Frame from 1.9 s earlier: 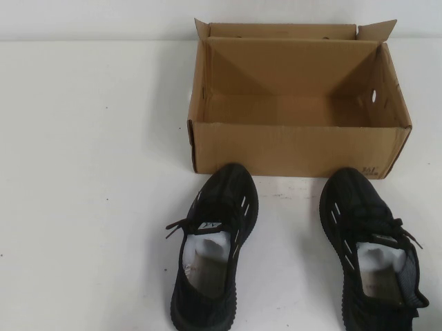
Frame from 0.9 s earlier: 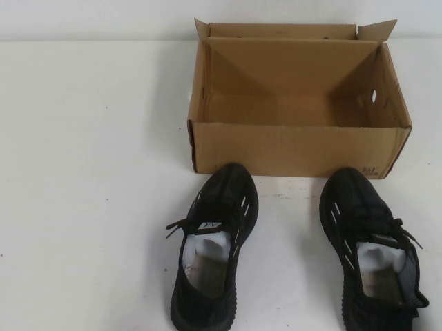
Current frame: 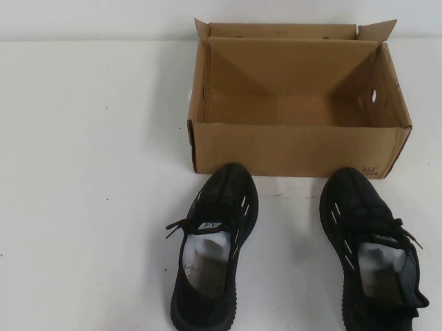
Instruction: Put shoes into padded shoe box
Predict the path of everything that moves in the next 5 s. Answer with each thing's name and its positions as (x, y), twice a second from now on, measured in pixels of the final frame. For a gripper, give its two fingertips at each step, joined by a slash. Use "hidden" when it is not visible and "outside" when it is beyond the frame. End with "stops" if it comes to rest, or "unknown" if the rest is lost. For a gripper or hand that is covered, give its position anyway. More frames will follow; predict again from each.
black knit sneaker: (373, 252) (373, 252) (373, 252) (373, 252) (373, 252) (373, 252) (379, 259) (384, 265) (402, 259) (374, 243) (373, 216)
robot's right gripper: outside outside (394, 262)/(397, 237) (386, 257)/(388, 226) (384, 248)/(385, 222) (384, 249)/(385, 227) (383, 241)/(383, 229) (389, 232)/(389, 230) (429, 237)/(429, 234) (411, 216)/(413, 215) (416, 193)/(419, 193)

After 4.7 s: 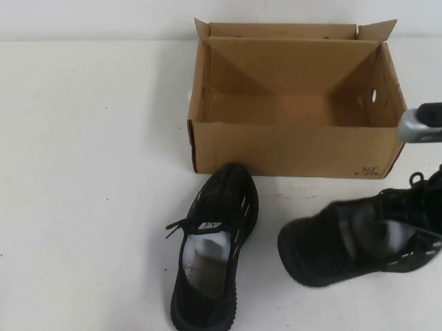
black knit sneaker: (363, 236) (366, 176) (343, 92) (317, 56) (301, 56) (303, 65) (302, 68) (303, 74) (304, 81) (306, 88) (307, 93)
open cardboard shoe box: (298, 102) (298, 102) (298, 102) (298, 102) (302, 101) (316, 97) stops
robot's right gripper: (410, 212)/(413, 212) (417, 148)/(420, 148) (380, 25)/(383, 25) (342, 23)/(345, 24) (316, 28)/(318, 28) (310, 40)/(312, 41) (306, 42)/(307, 42) (304, 55)/(306, 55) (316, 46)/(318, 46) (315, 55)/(317, 55) (314, 60)/(315, 61)

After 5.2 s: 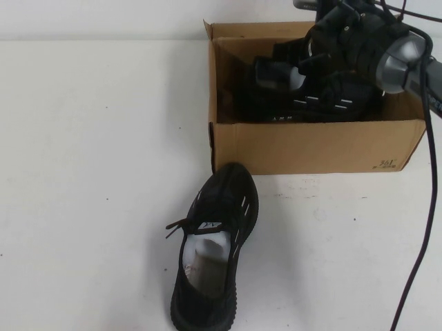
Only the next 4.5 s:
robot's right gripper: (313, 65)/(315, 65) (313, 64)/(315, 64) (307, 64)/(312, 64) (301, 49)/(328, 50) (366, 36)/(367, 36) outside outside outside outside outside

